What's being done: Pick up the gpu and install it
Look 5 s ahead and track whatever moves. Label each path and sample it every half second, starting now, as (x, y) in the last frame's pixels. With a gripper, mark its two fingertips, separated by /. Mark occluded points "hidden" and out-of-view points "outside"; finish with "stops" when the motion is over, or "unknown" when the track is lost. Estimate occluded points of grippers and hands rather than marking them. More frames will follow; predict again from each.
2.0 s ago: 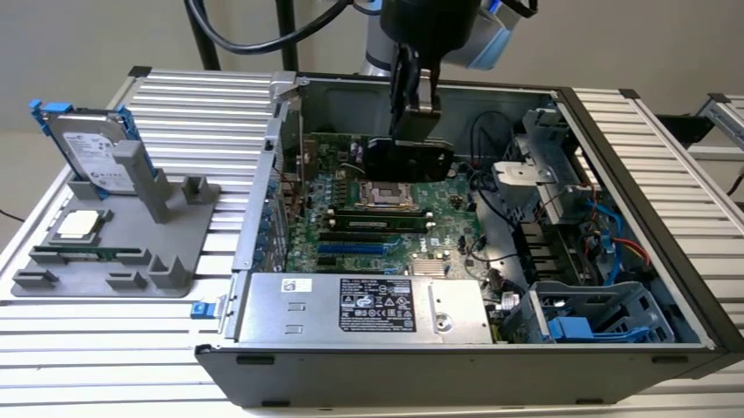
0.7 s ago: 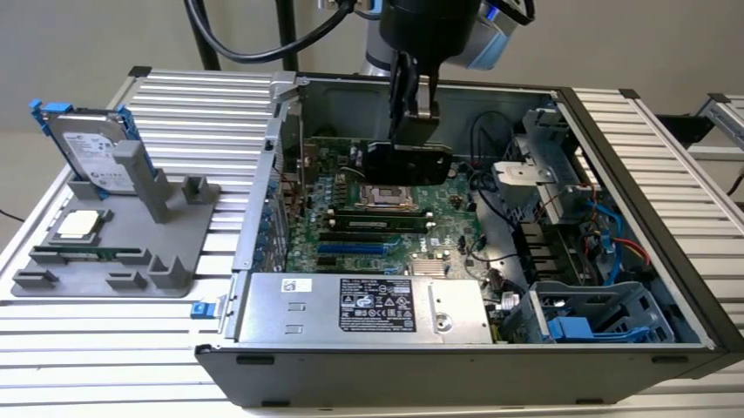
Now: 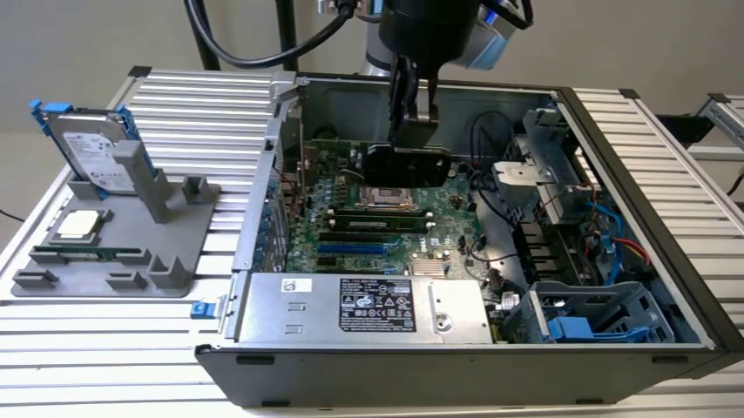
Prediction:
robot gripper: (408, 151)/(407, 146) (407, 153)/(406, 148) (407, 154)/(406, 150) (407, 156)/(406, 151) (407, 158)/(406, 153) (407, 159)/(406, 154) (406, 161)/(405, 156) (406, 162)/(405, 158) stops

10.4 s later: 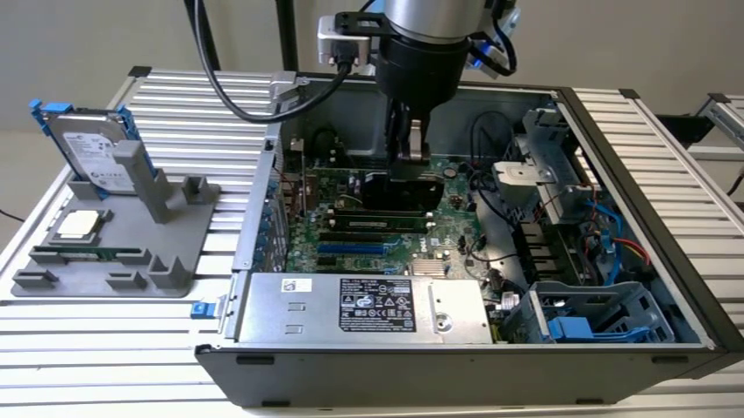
robot gripper: (402, 181)/(401, 176) (402, 181)/(401, 176) (402, 183)/(401, 178) (402, 186)/(401, 181) (401, 188)/(400, 184) (400, 191)/(399, 186) (400, 193)/(399, 188) stops

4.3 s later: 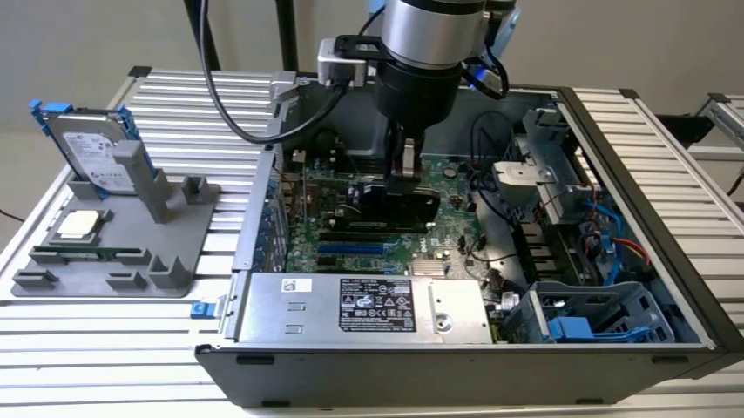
graphics card with black cooler: (371, 202) (370, 204) (370, 206) (369, 208) (369, 209) (367, 211) (365, 214) (362, 216) stops
robot gripper: (400, 195)/(399, 190) (399, 197)/(398, 193) (399, 200)/(398, 195) (398, 202)/(397, 198) (398, 205)/(397, 200) (396, 207)/(395, 202) (393, 209)/(392, 204) (391, 212)/(389, 207) stops

